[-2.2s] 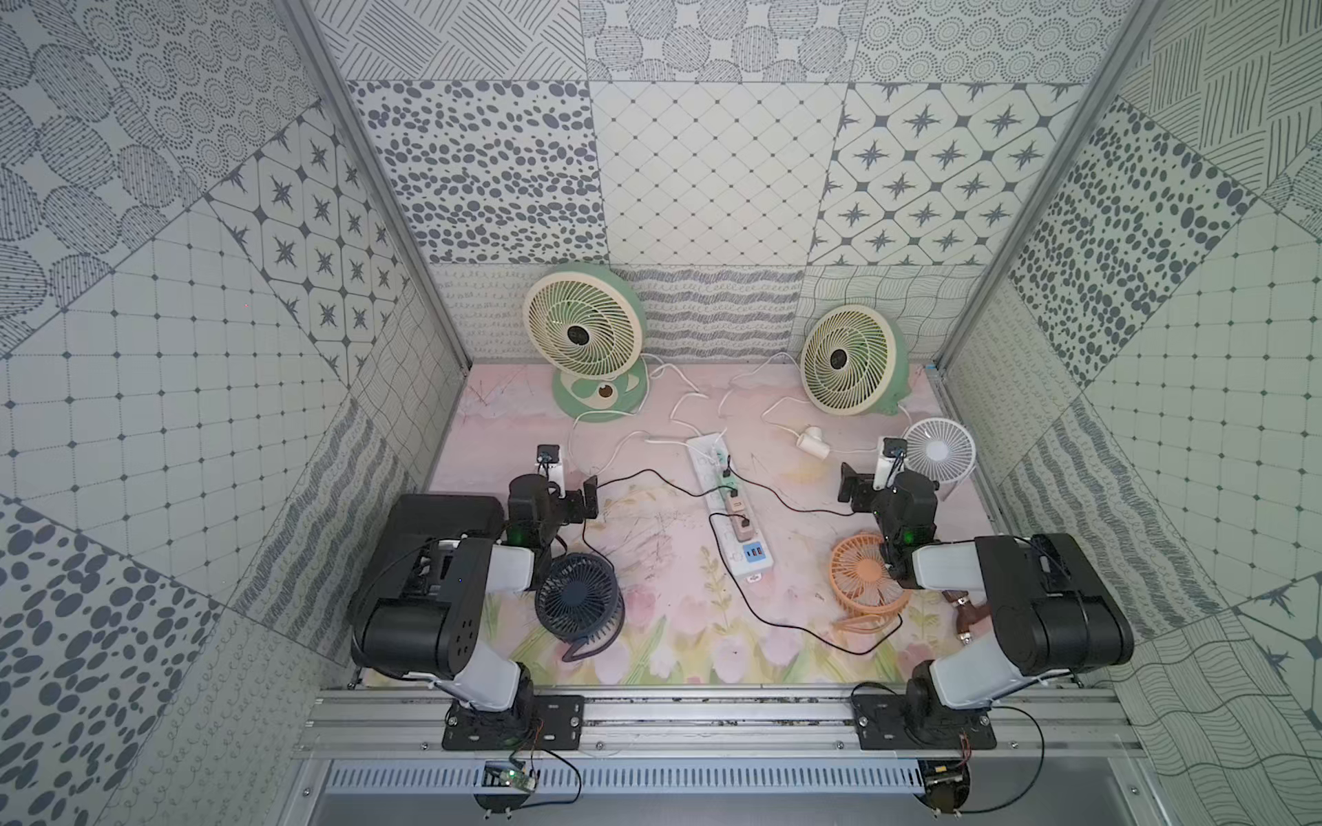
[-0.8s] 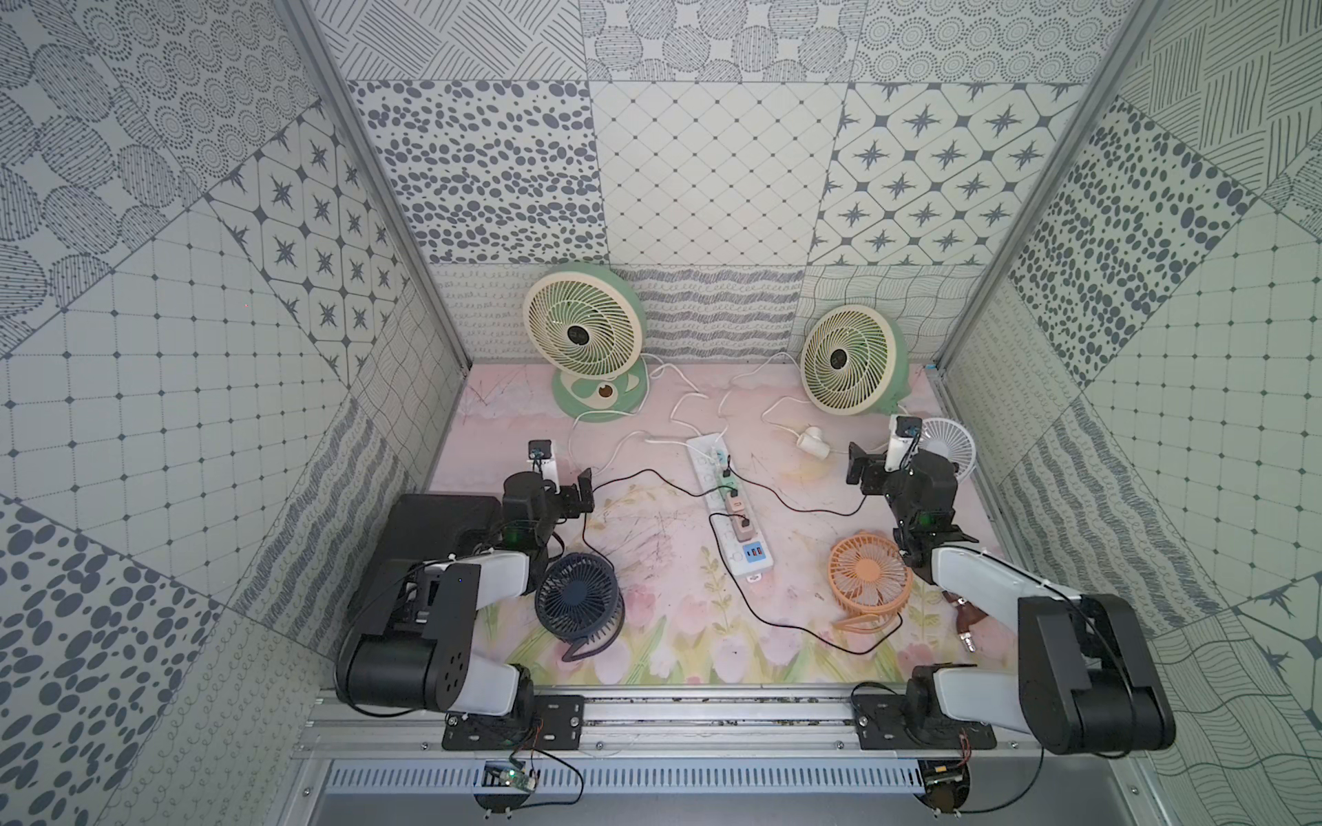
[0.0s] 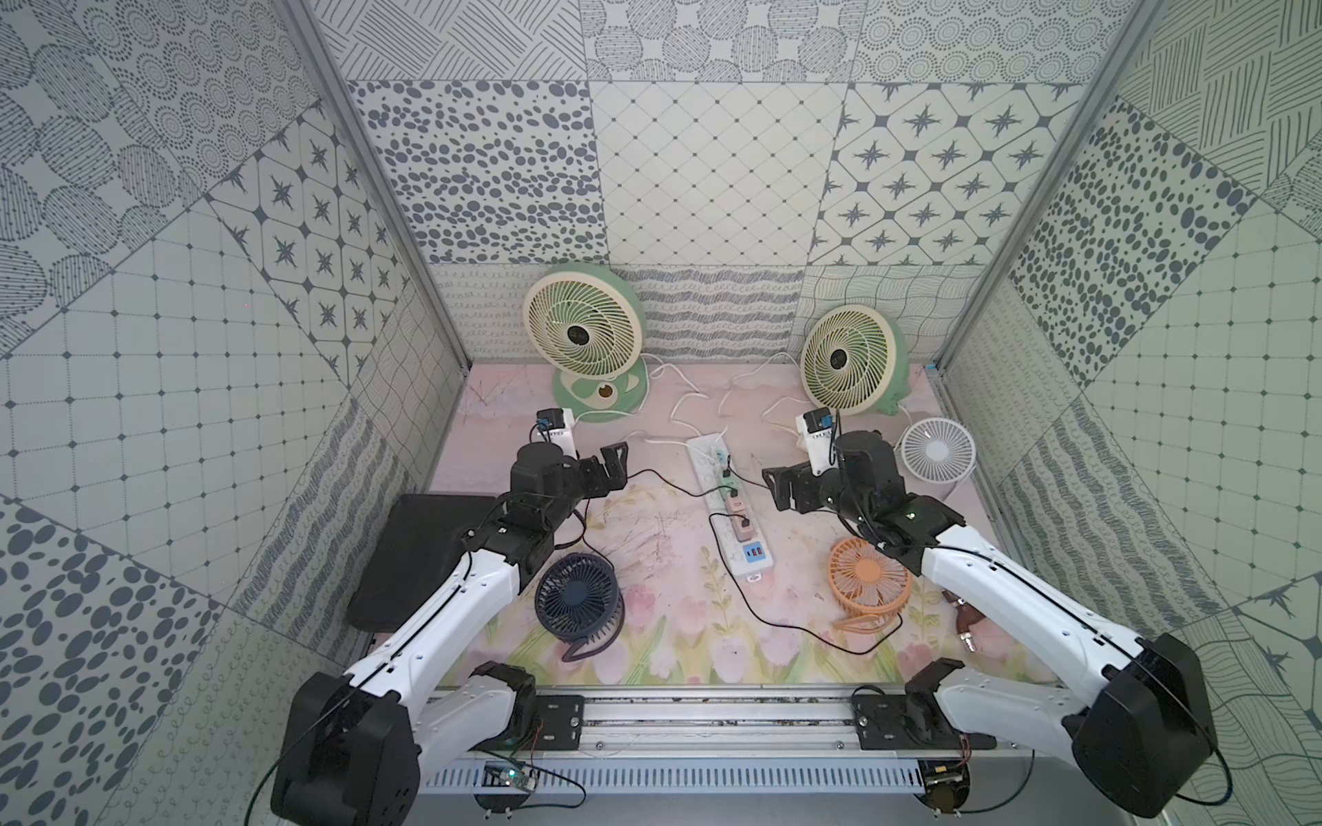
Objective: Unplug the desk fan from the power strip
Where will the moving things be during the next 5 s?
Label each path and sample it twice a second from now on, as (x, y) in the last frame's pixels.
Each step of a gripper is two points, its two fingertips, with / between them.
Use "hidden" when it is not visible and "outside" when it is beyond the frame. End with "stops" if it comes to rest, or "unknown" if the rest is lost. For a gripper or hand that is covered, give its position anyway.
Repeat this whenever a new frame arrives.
left gripper: (626, 444)/(626, 444) (661, 478)/(661, 478) (700, 512)/(700, 512) (703, 519)/(703, 519) (707, 526)/(707, 526) (713, 527)/(713, 527) (725, 518)/(725, 518) stops
right gripper: (762, 475)/(770, 467) (746, 505)/(755, 493) (735, 531)/(746, 516) stops

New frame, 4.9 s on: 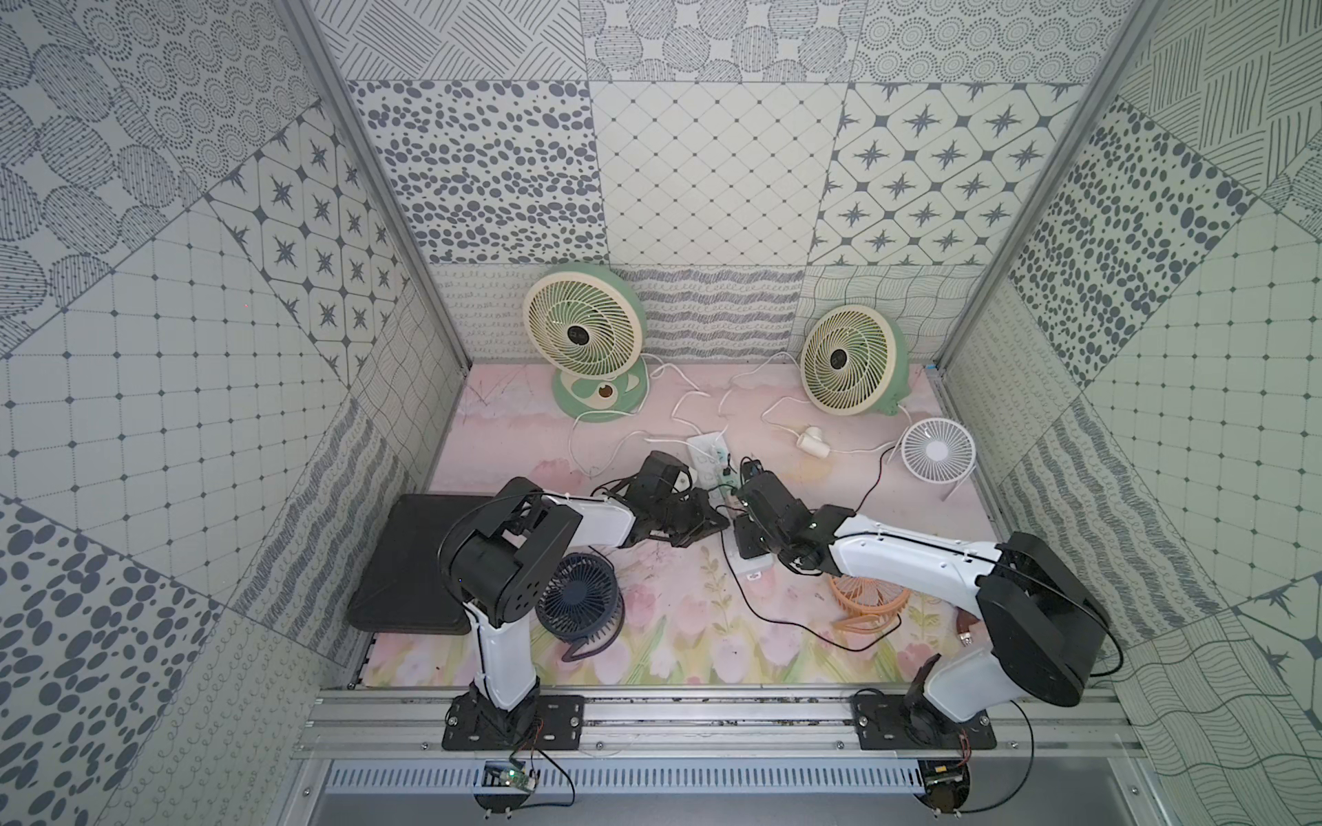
orange fan's pink plug adapter: hidden hidden hidden hidden hidden (793, 489) (853, 498) (829, 511) (810, 522) hidden hidden
left gripper: (731, 522)/(731, 522) (731, 522)/(731, 522) (731, 522)/(731, 522) (731, 522)/(731, 522) (731, 522)/(731, 522) (727, 525)/(727, 525) (708, 522)/(708, 522) (703, 522)/(703, 522) (699, 523)/(699, 523) (706, 525)/(706, 525) (715, 526)/(715, 526)
right gripper: (735, 533)/(746, 522) (740, 533)/(750, 522) (737, 531)/(748, 520) (740, 529)/(750, 518) (738, 529)/(748, 518) (789, 496)/(800, 485) (847, 506)/(857, 494) (822, 520)/(833, 505) (800, 528)/(812, 511) (783, 518)/(794, 500) (740, 518)/(753, 501)

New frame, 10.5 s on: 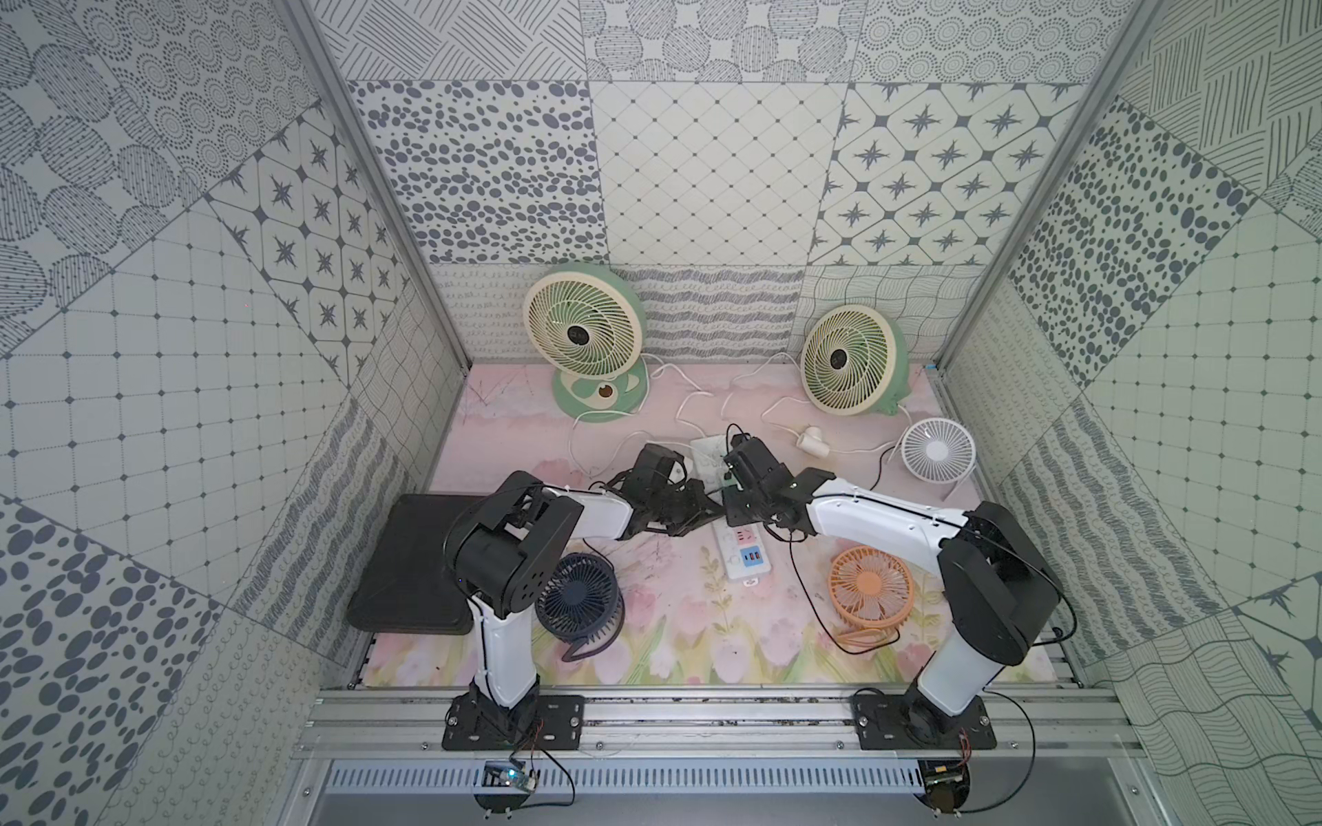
navy fan's pink plug adapter: hidden hidden hidden hidden hidden (672, 502) (649, 538) (654, 543) stops
left gripper: (723, 510)/(723, 510) (723, 510)/(723, 510) (723, 510)/(723, 510) (720, 509)/(720, 509) (703, 501)/(703, 501) (658, 479)/(658, 479) (630, 478)/(630, 478) (638, 486)/(638, 486) (650, 494)/(650, 494) (678, 507)/(678, 507) (697, 513)/(697, 513)
right gripper: (725, 508)/(735, 496) (723, 508)/(733, 496) (725, 506)/(735, 494) (721, 502)/(731, 490) (711, 492)/(722, 480) (665, 503)/(678, 494) (642, 527)/(658, 523) (661, 507)/(675, 498) (680, 491)/(692, 477) (702, 490)/(715, 477) (715, 489)/(729, 477)

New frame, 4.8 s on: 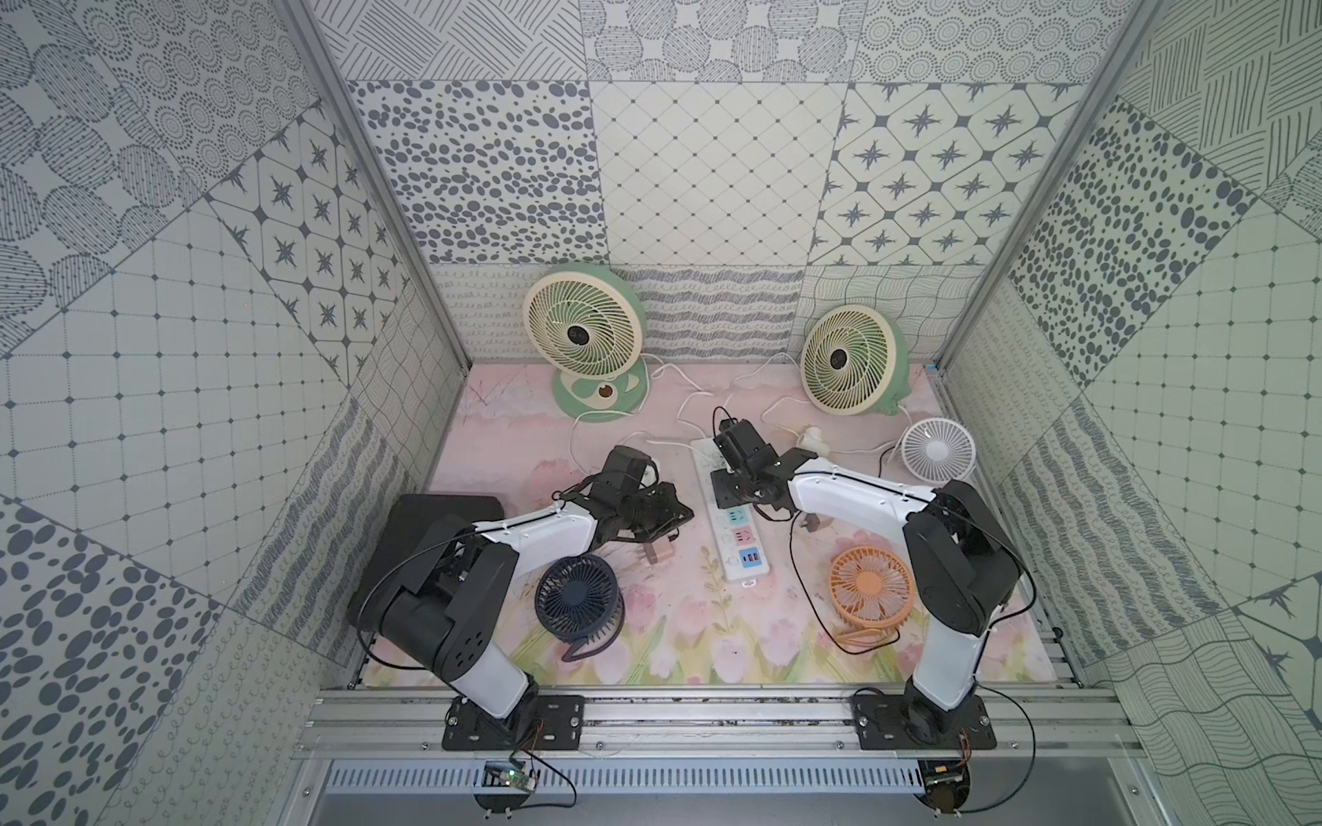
left gripper: (694, 514)/(694, 514) (700, 512)/(700, 512) (711, 500)/(711, 500) stops

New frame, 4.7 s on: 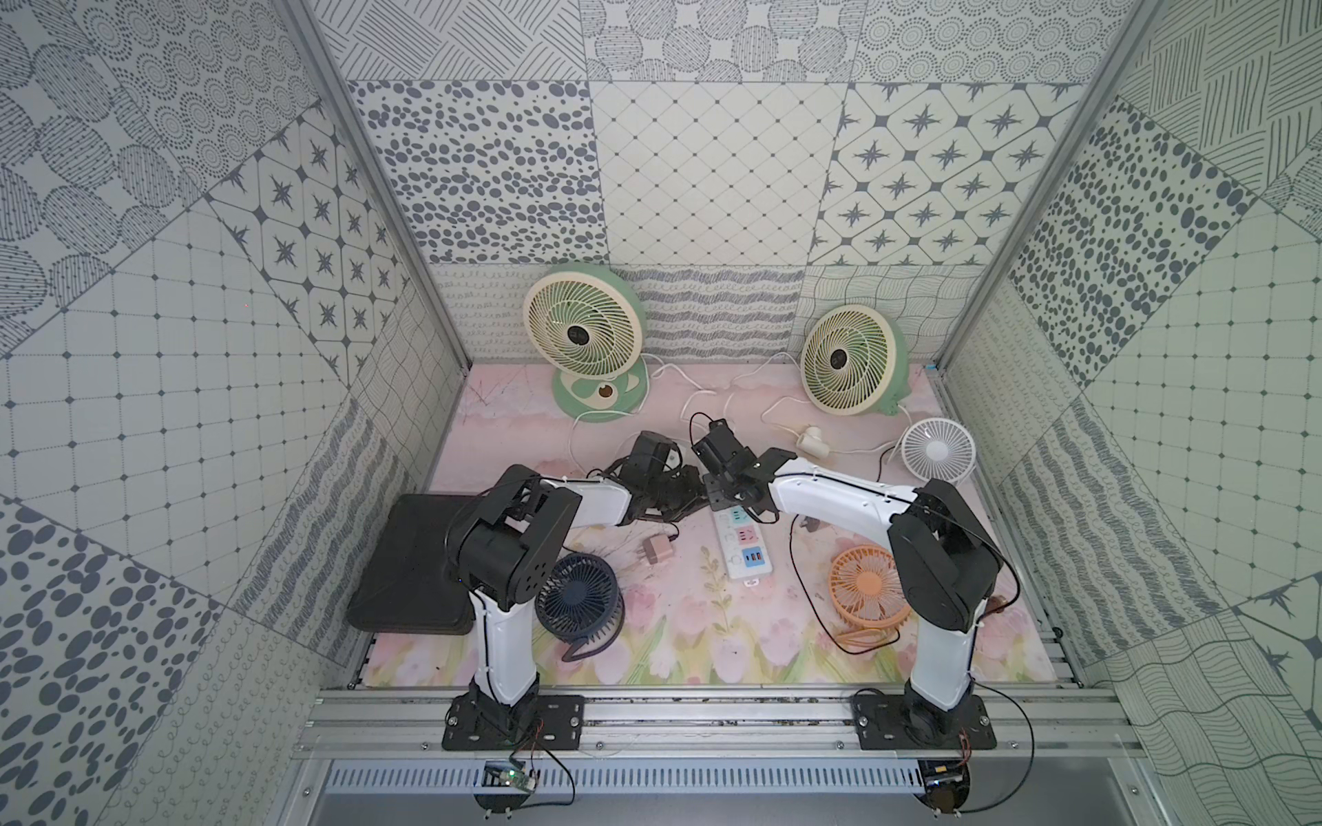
right gripper: (711, 491)/(723, 481) (711, 491)/(724, 480) (712, 490)/(724, 480) (713, 489)/(725, 479) (736, 478)/(747, 467) (753, 474)/(764, 464) (762, 480)/(775, 471) (770, 487)/(785, 479) (760, 474)/(772, 460) (725, 475)/(735, 458) (711, 475)/(721, 460)

